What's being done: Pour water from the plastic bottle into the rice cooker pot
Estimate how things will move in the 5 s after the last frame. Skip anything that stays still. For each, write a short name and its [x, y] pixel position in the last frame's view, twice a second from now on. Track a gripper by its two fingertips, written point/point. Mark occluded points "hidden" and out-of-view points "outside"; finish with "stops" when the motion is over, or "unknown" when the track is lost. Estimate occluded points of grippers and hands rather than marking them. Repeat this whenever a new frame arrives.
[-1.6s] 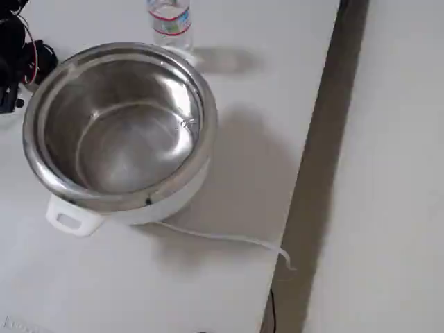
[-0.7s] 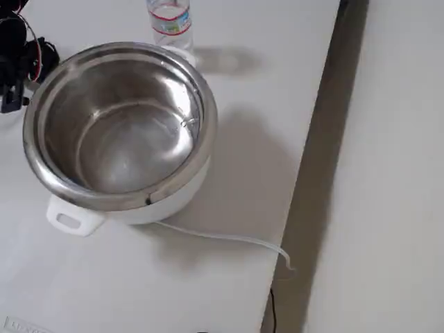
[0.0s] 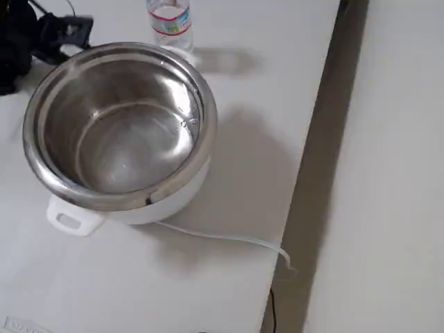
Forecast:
clear plastic water bottle: [171, 23] [171, 23] [174, 24] [183, 26] [192, 28] [188, 20] [174, 4] [158, 7] [141, 14] [133, 14] [128, 13]
black robot gripper: [89, 79]/[94, 71] [131, 54]/[126, 27] [163, 40]/[152, 4] [178, 45]/[170, 12] [194, 49]/[188, 21] outside outside outside outside outside outside

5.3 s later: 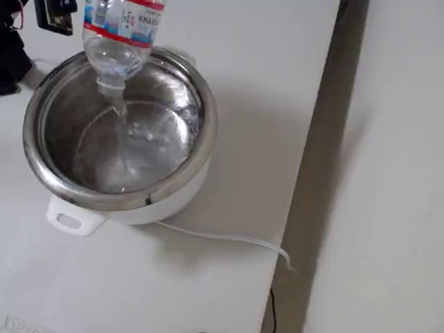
clear plastic water bottle: [125, 12] [122, 10] [119, 11] [117, 16] [117, 20] hidden hidden hidden hidden hidden [178, 23]

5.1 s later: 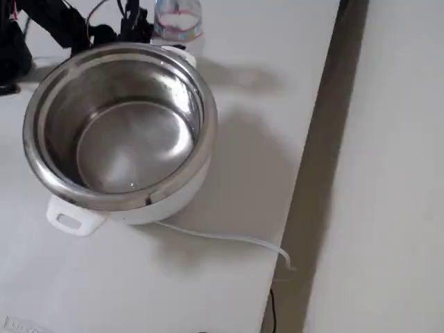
clear plastic water bottle: [178, 23] [185, 33] [187, 35] [181, 25] [177, 34] [173, 44] hidden hidden hidden hidden hidden
black robot gripper: [185, 48]/[183, 22] [186, 63]/[187, 38] [184, 71]/[188, 47] [179, 71]/[185, 46] [168, 75]/[178, 46] [156, 80]/[172, 46] [135, 82]/[156, 43] [111, 84]/[138, 39] [87, 87]/[119, 35] [55, 89]/[61, 82] [52, 89]/[58, 82]

